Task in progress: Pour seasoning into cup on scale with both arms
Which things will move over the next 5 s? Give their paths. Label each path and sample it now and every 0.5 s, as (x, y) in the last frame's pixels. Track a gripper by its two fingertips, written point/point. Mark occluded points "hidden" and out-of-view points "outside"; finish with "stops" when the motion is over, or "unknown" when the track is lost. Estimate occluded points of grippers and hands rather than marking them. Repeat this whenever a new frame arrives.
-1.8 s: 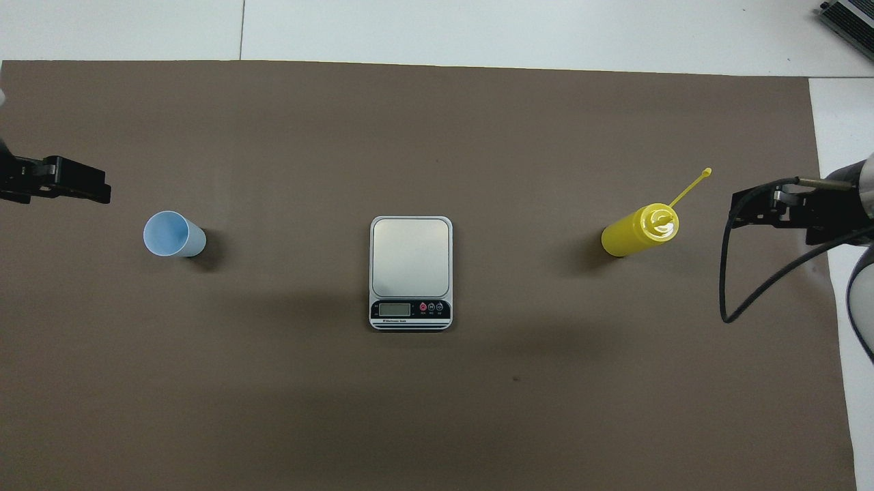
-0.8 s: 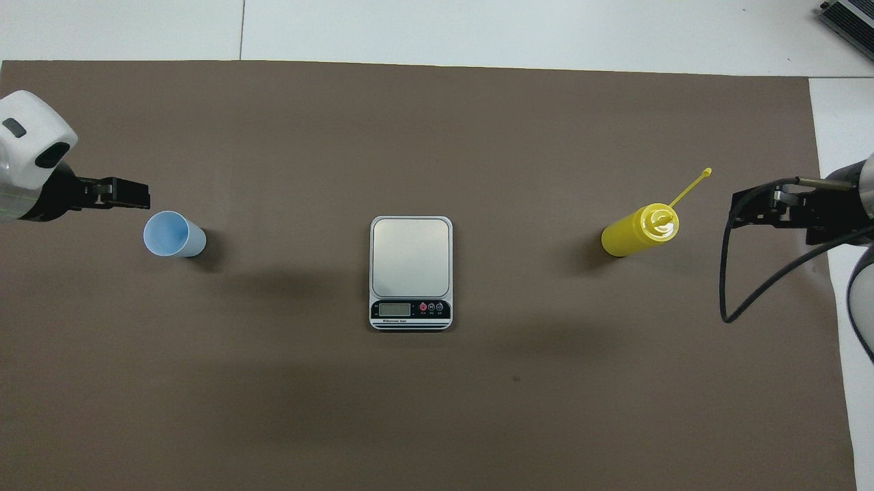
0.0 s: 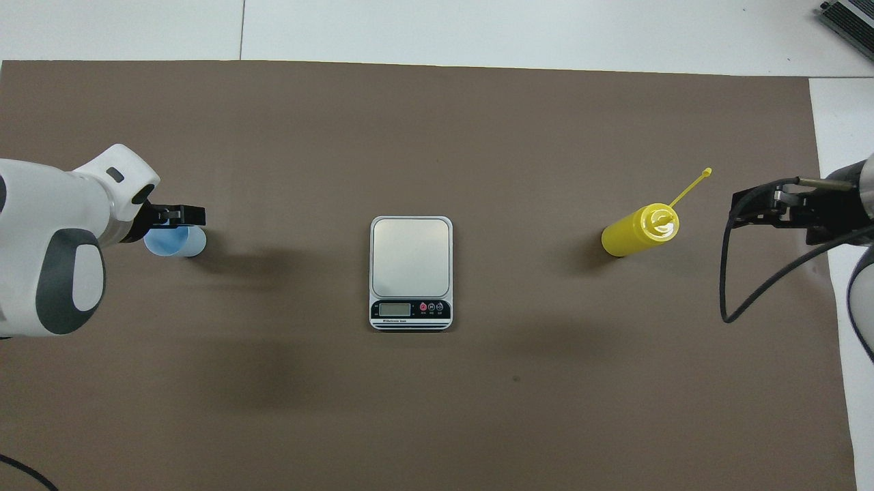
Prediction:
blue plastic cup: (173, 235) (173, 235) (173, 235) (175, 235) (180, 231) (240, 226) hidden hidden hidden hidden hidden
robot's left gripper: (209, 223)/(157, 228) (228, 227)/(178, 233) (226, 230)/(185, 235) (202, 233)/(197, 233) (198, 230)/(195, 230) (261, 214)/(258, 215) (339, 225)/(337, 227) (380, 251)/(378, 253) (409, 244)/(407, 245) (413, 234)/(411, 235) (410, 229)/(408, 232)

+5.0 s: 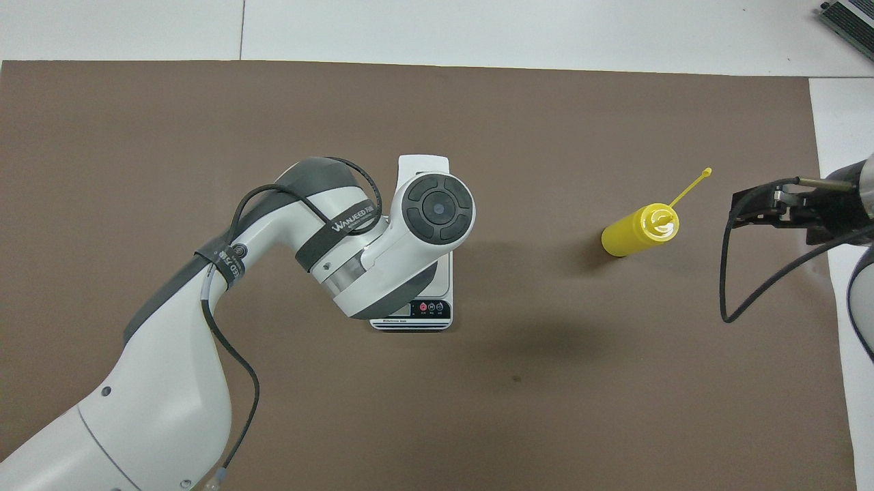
robot's left gripper: (411, 229)/(408, 232) (412, 215)/(390, 237) (388, 202)/(359, 227) (256, 178)/(209, 198) (94, 188)/(38, 196) (104, 206)/(52, 207) (129, 223)/(66, 223) (132, 193)/(62, 193) stops
robot's right gripper: (810, 234)/(736, 219) (810, 234)/(736, 219) (810, 234)/(736, 219) (810, 234)/(735, 219) (799, 210)/(731, 213) (780, 206)/(730, 226) (743, 205)/(708, 237) (708, 202)/(682, 239) (670, 209)/(648, 248) (642, 210)/(621, 248) (629, 208)/(609, 246)

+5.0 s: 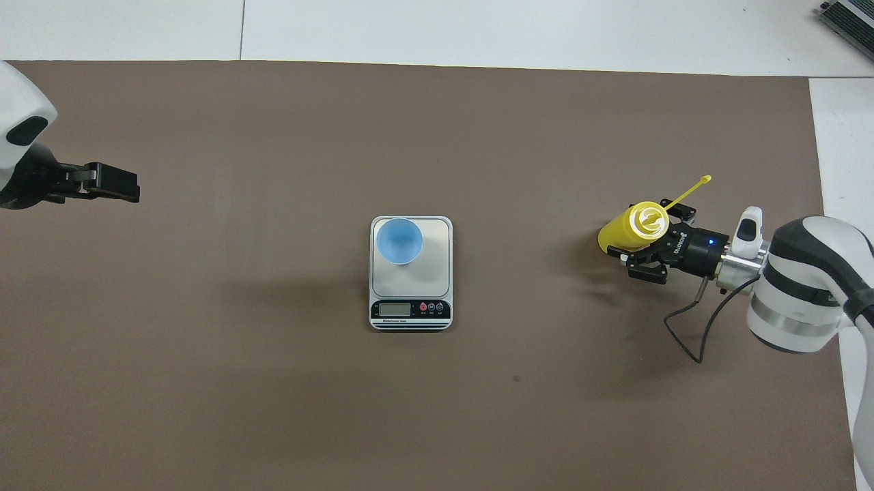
yellow squeeze bottle: (634, 229) (635, 219) (621, 199) (587, 177) (544, 177) (521, 186) (509, 195) (499, 190) (486, 195) (477, 198) (474, 201)
robot's left gripper: (130, 192)/(59, 193) (130, 191)/(59, 193) (122, 187)/(49, 188) (98, 192)/(17, 193) (100, 195)/(21, 195) (101, 205)/(23, 206) stops
robot's right gripper: (629, 208)/(609, 246) (625, 201)/(610, 228) (611, 185)/(598, 204) (577, 169)/(563, 191) (547, 167)/(533, 191) (525, 173)/(514, 198) (512, 174)/(508, 198) (500, 169)/(502, 193) (485, 172)/(492, 195) (474, 176)/(483, 196) (471, 180)/(482, 199)

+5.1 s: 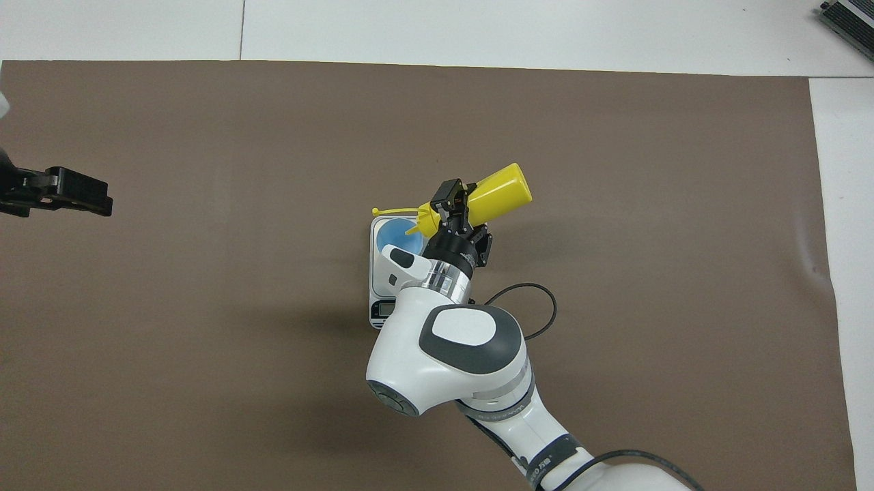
yellow squeeze bottle: (474, 202) (473, 202) (483, 199) (513, 189) (545, 170) (608, 156) (644, 162) (633, 194) (627, 217) (625, 222) (625, 226)
robot's right gripper: (472, 180)/(482, 199) (472, 179)/(482, 198) (479, 176)/(485, 197) (513, 176)/(507, 200) (553, 157)/(538, 181) (617, 140)/(600, 163) (643, 152)/(627, 174) (623, 180)/(608, 199) (614, 203)/(599, 219) (629, 198)/(596, 234) (632, 198)/(598, 234)

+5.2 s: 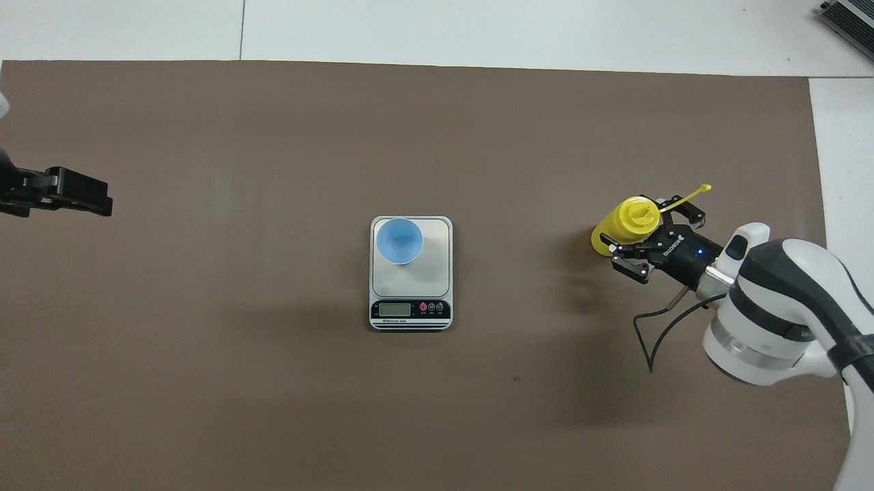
robot's right gripper: (638, 198)/(602, 234) (648, 202)/(611, 236) (646, 222)/(610, 255) (670, 239)/(630, 268) (700, 251)/(658, 276) (753, 235)/(708, 263) (804, 192)/(762, 232) (824, 165)/(787, 211) (820, 162)/(771, 195) (781, 190)/(715, 197) (793, 235)/(722, 226)

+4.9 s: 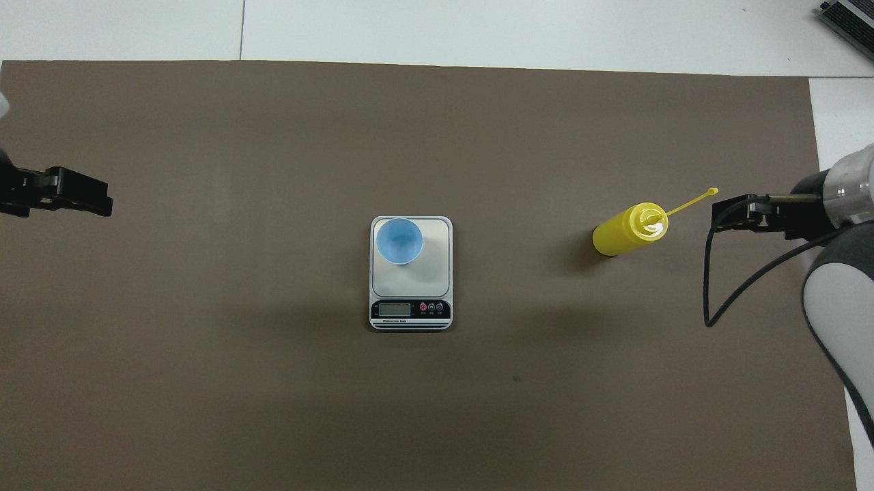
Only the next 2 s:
robot's right gripper: (787, 227)/(717, 221) (815, 225)/(743, 209) (811, 234)/(739, 216) (806, 236)/(734, 218) (795, 232)/(724, 218)

